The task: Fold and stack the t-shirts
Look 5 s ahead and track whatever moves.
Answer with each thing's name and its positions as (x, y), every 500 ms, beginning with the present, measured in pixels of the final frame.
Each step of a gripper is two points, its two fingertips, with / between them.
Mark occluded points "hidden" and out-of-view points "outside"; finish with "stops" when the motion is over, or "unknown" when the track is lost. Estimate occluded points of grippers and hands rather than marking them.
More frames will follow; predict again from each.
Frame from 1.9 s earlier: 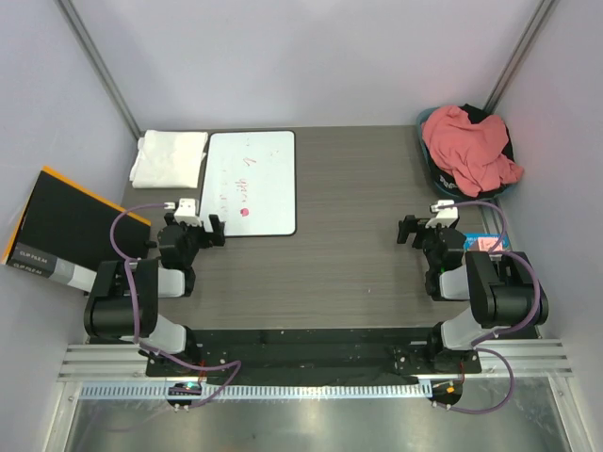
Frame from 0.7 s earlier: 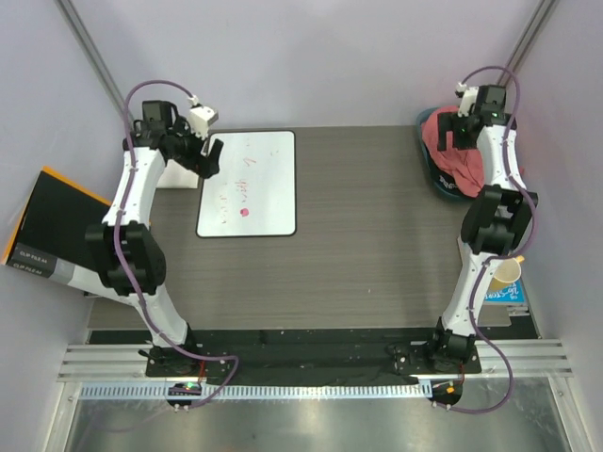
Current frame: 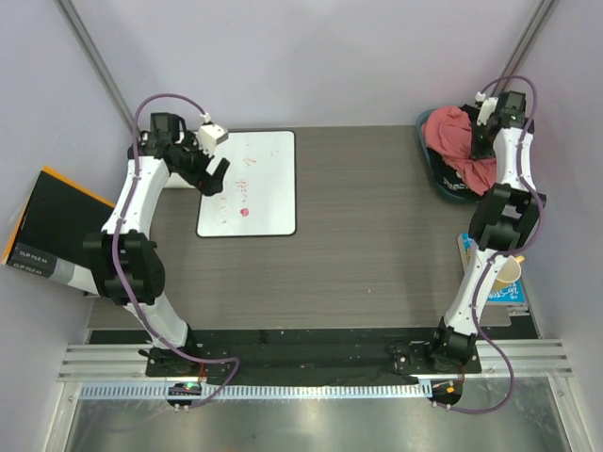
coral red t-shirt: (468, 148) (411, 180) (354, 213) (326, 229) (326, 229) (326, 229) (326, 229) (326, 229) (327, 229) (310, 221) (264, 198)
robot's left gripper: (202, 170)/(223, 189) (215, 176)/(231, 192) (222, 174)/(239, 195) (266, 196)/(269, 224) (274, 232)/(271, 260) (276, 227)/(276, 255) (290, 227)/(285, 256) (319, 234)/(315, 260) (318, 240)/(319, 255) (305, 224)/(305, 224) (252, 157)/(252, 157)
robot's right gripper: (474, 158)/(474, 158) (467, 95)/(468, 95) (415, 120)/(447, 92) (404, 211)/(422, 185) (397, 219)/(413, 193) (395, 215)/(411, 189) (397, 215)/(413, 189) (397, 202)/(416, 177) (397, 195)/(418, 171) (395, 196)/(416, 172) (366, 179)/(389, 166)

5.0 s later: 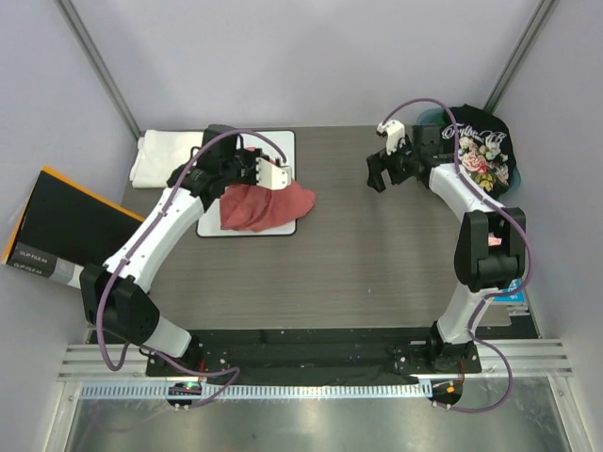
coral red t-shirt: (264, 199) (267, 189) (269, 182) (267, 180) (283, 177) (341, 173) (360, 140) (363, 119) (368, 112) (359, 101) (349, 167)
robot's left gripper: (253, 159)/(253, 159) (258, 146)/(258, 146) (259, 139)/(259, 140) (256, 135)/(256, 135) (251, 155)/(251, 156) (251, 139)/(256, 169) (269, 152)/(274, 184) (279, 162)/(285, 193) (279, 160)/(286, 192) (278, 162)/(284, 194) (275, 164)/(283, 196)
robot's right gripper: (369, 184)/(392, 169) (316, 152)/(332, 144) (293, 174)/(305, 167) (287, 177)/(287, 177) (319, 153)/(319, 153) (386, 110)/(386, 110) (395, 95)/(395, 95) outside (400, 54)/(400, 54) (386, 17)/(386, 17) (369, 58)/(369, 57)

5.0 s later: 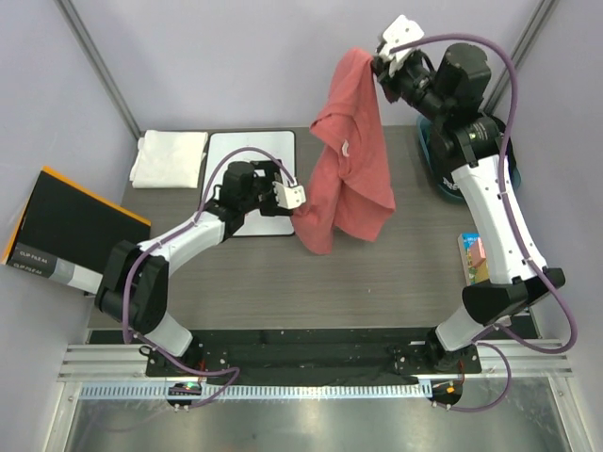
coral red t-shirt: (349, 166) (347, 199) (359, 224) (367, 237) (366, 236) (353, 225) (335, 169) (332, 173) (321, 208) (317, 214) (317, 214)
robot's left gripper: (275, 164)/(283, 196) (279, 156)/(288, 187) (295, 162)/(300, 194) (318, 196)/(314, 222) (320, 210)/(317, 230) (320, 215)/(320, 215) (275, 130)/(275, 130) (253, 144)/(253, 144) (256, 200)/(252, 226) (264, 192)/(260, 214) (263, 190)/(259, 210)
robot's right gripper: (369, 58)/(369, 58) (374, 139)/(374, 139) (405, 195)/(405, 195) (406, 212)/(406, 212) (403, 210)/(403, 209) (401, 208)/(401, 208) (393, 147)/(393, 147) (400, 155)/(401, 147) (398, 228)/(399, 193) (364, 207)/(373, 192) (366, 210)/(375, 195)

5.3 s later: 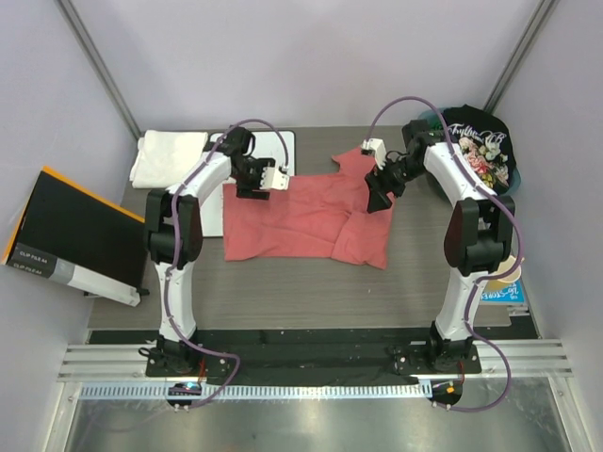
coral red t-shirt: (317, 214) (317, 214) (316, 212) (315, 210) (308, 205) (304, 203) (303, 202) (304, 198) stops
robot's left gripper: (261, 177)/(257, 197) (261, 192)/(254, 208) (260, 196)/(256, 205) (257, 197)/(257, 197) (249, 166)/(249, 166) (247, 167)/(247, 167) (247, 167)/(247, 167) (247, 168)/(247, 168) (252, 181)/(251, 190) (253, 178)/(252, 183) (258, 171)/(258, 181)
robot's right gripper: (368, 211)/(376, 196) (369, 214)/(376, 201) (370, 211)/(376, 200) (371, 211)/(376, 201) (370, 226)/(375, 217) (352, 216)/(355, 208) (352, 214)/(352, 214) (357, 203)/(357, 203) (362, 195)/(362, 195) (366, 195)/(366, 195) (367, 193)/(367, 193)

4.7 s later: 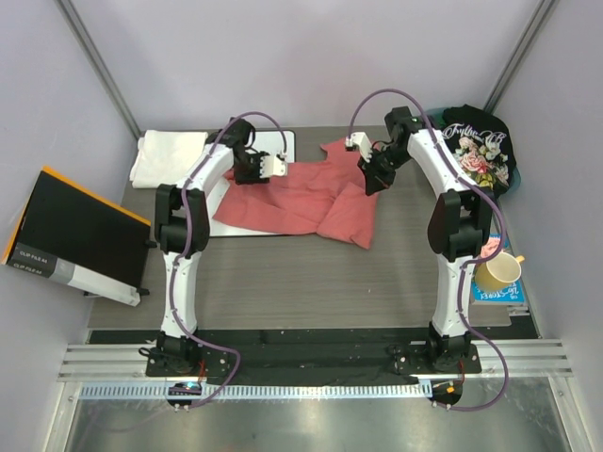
coral red t-shirt: (305, 194) (306, 194) (307, 193) (307, 181) (313, 165) (315, 169) (298, 202) stops
robot's left gripper: (253, 173)/(252, 184) (263, 174)/(262, 183) (269, 189)/(269, 189) (264, 165)/(264, 165) (243, 90)/(243, 90) (226, 189)/(226, 189) (236, 203)/(228, 229) (227, 249)/(219, 273) (232, 246)/(224, 266) (233, 248)/(221, 265) (230, 248)/(220, 260)
robot's right gripper: (367, 193)/(367, 193) (368, 193)/(368, 193) (368, 193)/(368, 193) (374, 178)/(374, 178) (393, 100)/(393, 100) (393, 199)/(393, 199) (398, 235)/(394, 215) (361, 247)/(357, 230) (357, 238)/(355, 225) (357, 232)/(356, 224) (357, 226)/(357, 222)

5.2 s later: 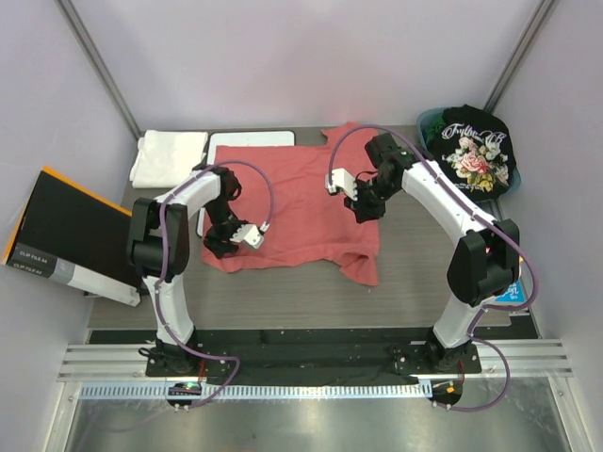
coral red t-shirt: (298, 202) (298, 202) (298, 202) (298, 202) (298, 201) (299, 199) (299, 199) (299, 198) (298, 197) (296, 192) (295, 189)
robot's left gripper: (230, 248)/(220, 259) (231, 246)/(217, 261) (229, 260)/(214, 275) (225, 278)/(217, 286) (222, 270)/(222, 270) (220, 241)/(220, 241) (221, 232)/(221, 232) (221, 230)/(221, 230) (221, 227)/(221, 227) (220, 224)/(220, 224) (217, 208)/(217, 208)
robot's right gripper: (357, 222)/(357, 220) (358, 218)/(358, 217) (359, 217)/(359, 217) (358, 215)/(358, 215) (357, 215)/(357, 215) (363, 245)/(361, 235) (369, 271)/(365, 260) (379, 277)/(373, 263) (370, 270)/(366, 260) (366, 227)/(366, 227) (367, 187)/(364, 168)

